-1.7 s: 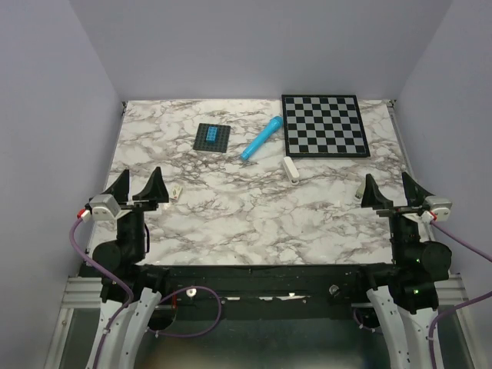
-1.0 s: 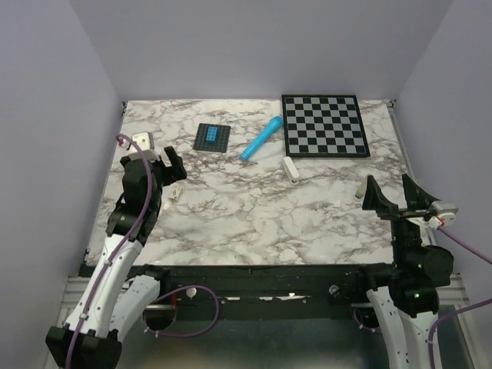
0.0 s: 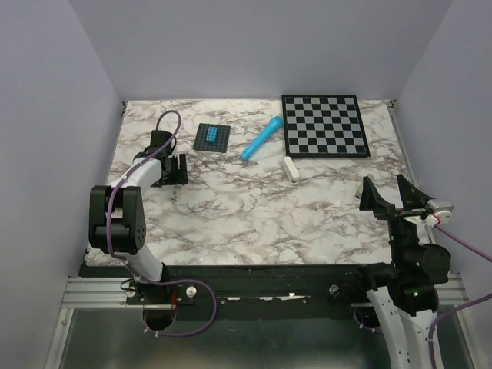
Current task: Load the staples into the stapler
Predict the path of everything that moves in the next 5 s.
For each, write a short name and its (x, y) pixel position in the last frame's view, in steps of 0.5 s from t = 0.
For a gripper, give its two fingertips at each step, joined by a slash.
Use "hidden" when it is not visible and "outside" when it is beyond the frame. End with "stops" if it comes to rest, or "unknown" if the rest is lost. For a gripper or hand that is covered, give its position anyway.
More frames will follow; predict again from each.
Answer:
cream staple box sleeve: (176, 192) (180, 193) (184, 193) (235, 203) (260, 214) (266, 219) stops
robot's left gripper: (162, 184)/(183, 183) (171, 190)/(185, 190) (184, 190)/(191, 191) (241, 199)/(246, 203) (269, 212)/(275, 226) (243, 197)/(259, 205) (238, 207)/(253, 206) (247, 210)/(258, 208) (252, 212)/(262, 211) (255, 215)/(263, 215) (256, 217)/(263, 217)
robot's right gripper: (367, 176)/(398, 173) (367, 176)/(398, 173) (367, 176)/(398, 173) (367, 176)/(398, 174) (360, 173)/(389, 170) (322, 179)/(344, 178) (281, 204)/(296, 207) (272, 209)/(279, 211) (272, 213)/(278, 215) (270, 216)/(275, 217) (271, 216)/(273, 217)

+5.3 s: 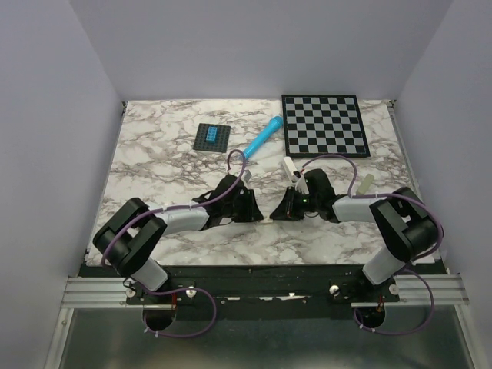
robot's left gripper: (256, 217)/(263, 217) (255, 218)/(263, 218) (254, 219)/(259, 219) (252, 217)/(255, 217) (251, 217)/(252, 217) (252, 217)/(253, 217) (251, 217)/(253, 217) (251, 218)/(251, 218) (247, 217)/(247, 217) (242, 216)/(242, 216) (240, 216)/(240, 216)

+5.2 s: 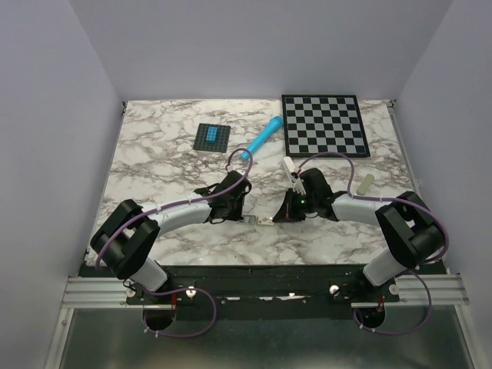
white stapler: (291, 170) (291, 170) (291, 170) (291, 170) (281, 176) (266, 184) (253, 190) (252, 191) (252, 191) (252, 191) hidden
robot's left gripper: (239, 215)/(239, 215) (236, 212)/(242, 212) (217, 194)/(242, 196) (189, 180)/(216, 189) (190, 181)/(216, 192) (200, 184)/(224, 198) (213, 188)/(232, 207) (225, 178)/(238, 201) (249, 171)/(251, 196) (258, 178)/(257, 199) (263, 182)/(261, 197)
robot's right gripper: (274, 220)/(274, 220) (277, 219)/(281, 220) (283, 190)/(306, 192) (285, 174)/(306, 171) (289, 177)/(296, 175) (268, 190)/(273, 186) (254, 198)/(261, 186) (270, 184)/(291, 170) (295, 184)/(319, 180) stops

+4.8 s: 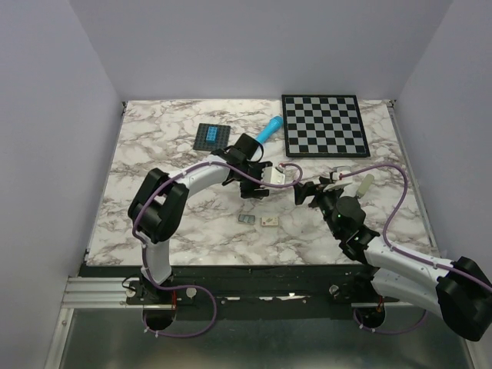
white stapler: hidden hidden hidden (269, 174) (277, 171) (278, 175) (279, 174) (277, 176) (277, 179) (281, 175) (278, 177)
robot's left gripper: (262, 181)/(260, 198) (263, 188)/(261, 198) (267, 186)/(267, 193) (273, 170)/(276, 177) (279, 167)/(282, 175) (282, 172)/(286, 180) (278, 171)/(282, 179) (254, 178)/(259, 185) (242, 179)/(247, 182) (227, 173)/(234, 175) (235, 131)/(260, 143)
robot's right gripper: (295, 180)/(319, 177) (294, 181)/(318, 178) (289, 178)/(313, 174) (288, 173)/(304, 169) (285, 175)/(296, 173) (287, 176)/(293, 175) (291, 173)/(291, 173) (304, 168)/(304, 168) (302, 175)/(302, 175) stops

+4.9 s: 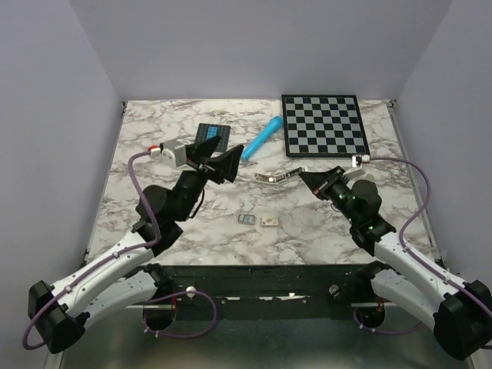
white stapler: (279, 176) (274, 180) (270, 183) (270, 183) (268, 182) (264, 180) (238, 182) (234, 194) stops
robot's left gripper: (221, 136)/(243, 145) (270, 160)/(283, 177) (279, 169)/(284, 183) (273, 178)/(276, 188) (273, 181)/(275, 187) (270, 182)/(270, 182) (240, 185)/(240, 185) (231, 196)/(231, 196) (231, 199)/(231, 199) (230, 191)/(232, 207) (223, 153)/(237, 177)
robot's right gripper: (302, 173)/(302, 173) (298, 173)/(298, 173) (295, 175)/(295, 175) (295, 176)/(295, 176) (294, 176)/(294, 176) (292, 177)/(293, 177) (289, 179)/(295, 182) (289, 182)/(295, 184) (289, 182)/(295, 185) (291, 182)/(298, 183) (289, 175)/(306, 170)

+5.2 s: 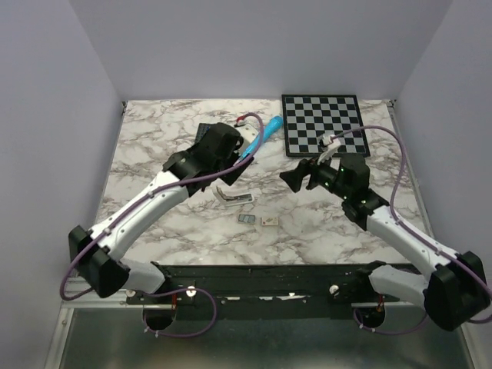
white stapler: (234, 198) (234, 198) (234, 198) (234, 198) (241, 193) (256, 184) (259, 181) stops
robot's left gripper: (210, 150)/(232, 169) (157, 167)/(189, 168) (136, 175)/(167, 170) (136, 172)/(167, 167) (140, 171)/(170, 167) stops
robot's right gripper: (281, 174)/(298, 165) (244, 191)/(254, 174) (239, 204)/(245, 188) (240, 203)/(244, 191) (244, 201)/(247, 196) (261, 197)/(266, 195) (262, 198)/(272, 194) (255, 195)/(272, 187) (232, 212)/(250, 197) (234, 218)/(251, 201) (243, 219)/(259, 201)

